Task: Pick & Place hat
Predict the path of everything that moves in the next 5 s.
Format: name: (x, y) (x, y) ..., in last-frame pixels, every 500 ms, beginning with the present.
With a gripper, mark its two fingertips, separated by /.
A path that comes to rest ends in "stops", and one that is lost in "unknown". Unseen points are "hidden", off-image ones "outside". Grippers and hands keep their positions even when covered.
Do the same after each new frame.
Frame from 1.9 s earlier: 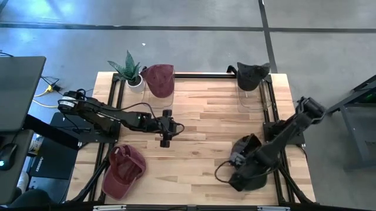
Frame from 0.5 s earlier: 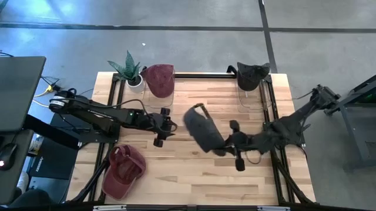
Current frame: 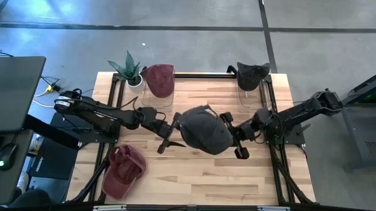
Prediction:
dark grey baseball cap: (205, 131) (202, 132) (201, 128) (201, 121) (201, 113) (201, 111) (202, 117) (202, 135) (201, 137) (202, 135) (201, 133)
robot's left gripper: (190, 139)/(186, 148) (192, 137)/(189, 143) (189, 140)/(188, 140) (188, 126)/(188, 126) (188, 126)/(188, 126) (189, 124)/(189, 124) (188, 126)/(188, 126) (186, 139)/(186, 139) (188, 131)/(188, 131) (187, 131)/(187, 131) (187, 134)/(187, 134)
robot's right gripper: (217, 146)/(216, 146) (214, 146)/(214, 145) (212, 137)/(211, 131) (228, 151)/(225, 143) (220, 126)/(222, 115) (206, 109)/(212, 97) (207, 118)/(208, 114) (209, 137)/(209, 135) (205, 134)/(205, 134) (217, 154)/(217, 154) (212, 143)/(212, 143)

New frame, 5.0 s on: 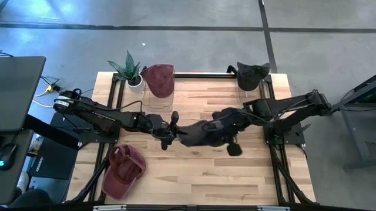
robot's left gripper: (187, 134)/(187, 134) (189, 128)/(189, 128) (189, 130)/(189, 130) (188, 128)/(188, 128) (189, 123)/(189, 123) (189, 132)/(189, 132) (188, 132)/(188, 132) (188, 136)/(188, 136) (188, 134)/(188, 134) (190, 130)/(190, 130) (190, 133)/(190, 133)
robot's right gripper: (212, 143)/(212, 143) (207, 136)/(206, 134) (214, 158)/(210, 147) (211, 149)/(209, 136) (208, 138)/(209, 127) (210, 155)/(209, 153) (212, 160)/(208, 150) (213, 136)/(213, 136) (214, 127)/(214, 127) (200, 136)/(200, 136) (209, 132)/(209, 132)

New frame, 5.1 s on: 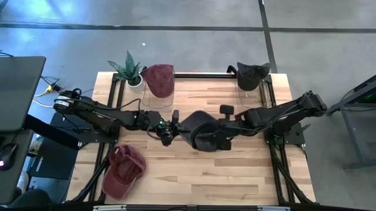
dark grey baseball cap: (201, 131) (203, 134) (206, 133) (211, 134) (232, 104) (247, 88) (253, 85) stops
robot's left gripper: (190, 134)/(190, 134) (190, 134)/(190, 134) (190, 133)/(190, 133) (190, 131)/(189, 134) (189, 127)/(187, 135) (188, 128)/(186, 135) (188, 128)/(185, 136) (188, 128)/(185, 136) (187, 126)/(185, 134) (162, 129)/(163, 137) (151, 165)/(154, 172)
robot's right gripper: (214, 127)/(214, 127) (217, 149)/(216, 145) (216, 147)/(214, 140) (216, 148)/(216, 148) (241, 108)/(241, 108) (259, 82)/(259, 82) (252, 86)/(252, 86) (253, 77)/(253, 72) (253, 81)/(256, 74) (213, 108)/(214, 100) (203, 125)/(203, 116)

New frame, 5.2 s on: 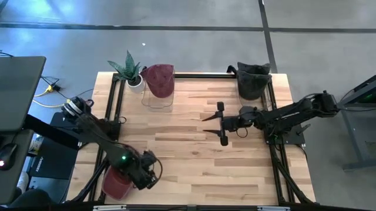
maroon baseball cap: (124, 171) (123, 174) (140, 162) (161, 145) (182, 128) (179, 131) (175, 134) (176, 135) (178, 136) (180, 136) (183, 135)
robot's left gripper: (149, 169)/(153, 176) (136, 180)/(145, 187) (128, 183)/(135, 188) (133, 179)/(133, 179) (172, 146)/(172, 146) (165, 146)/(165, 146) (163, 146)/(163, 146) (164, 145)/(164, 145) (166, 142)/(165, 144) (164, 137)/(161, 146) (167, 132)/(165, 142)
robot's right gripper: (202, 130)/(202, 121) (202, 125)/(201, 116) (202, 126)/(201, 117) (202, 127)/(201, 118) (208, 132)/(206, 123) (201, 129)/(200, 121) (188, 128)/(186, 118) (184, 128)/(181, 118) (186, 135)/(183, 130) (185, 138)/(185, 138) (187, 130)/(186, 130)

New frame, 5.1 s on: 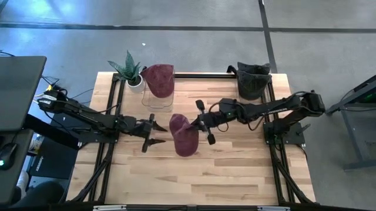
maroon baseball cap: (184, 135) (183, 134) (186, 137) (187, 139) (188, 139) (188, 137) (190, 126) (189, 120) (189, 123) (189, 126) (188, 129)
robot's left gripper: (167, 132)/(165, 142) (171, 143)/(166, 152) (175, 140)/(171, 147) (183, 143)/(177, 150) (183, 146)/(179, 150) (182, 146)/(182, 147) (181, 136)/(180, 136) (180, 131)/(180, 132) (179, 129)/(179, 129) (179, 133)/(179, 133) (178, 137)/(178, 137)
robot's right gripper: (186, 129)/(186, 129) (186, 127)/(186, 127) (189, 131)/(189, 131) (191, 133)/(191, 132) (188, 125)/(188, 125) (190, 128)/(190, 128) (199, 133)/(199, 128) (206, 127)/(204, 114) (192, 125)/(191, 113) (195, 143)/(191, 136) (202, 141)/(197, 132)

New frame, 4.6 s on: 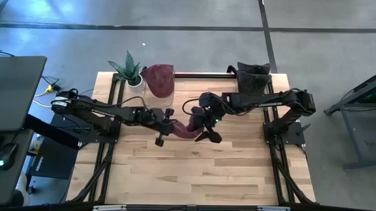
maroon baseball cap: (189, 126) (188, 130) (186, 134) (184, 139) (184, 142) (187, 144) (188, 146) (186, 147) (184, 148) (183, 151) (188, 155)
robot's left gripper: (179, 132)/(179, 132) (178, 139)/(178, 139) (177, 131)/(175, 136) (162, 128)/(159, 137) (181, 129)/(178, 137) (187, 132)/(183, 140) (185, 140)/(179, 147) (180, 148)/(179, 148) (176, 142)/(175, 142) (175, 139)/(175, 140) (174, 138)/(173, 139)
robot's right gripper: (195, 142)/(191, 134) (202, 141)/(197, 133) (196, 143)/(195, 142) (189, 140)/(189, 140) (190, 144)/(190, 144) (191, 145)/(191, 145) (192, 142)/(192, 142) (191, 140)/(190, 140) (201, 149)/(195, 143) (200, 146)/(195, 139) (197, 145)/(194, 142)

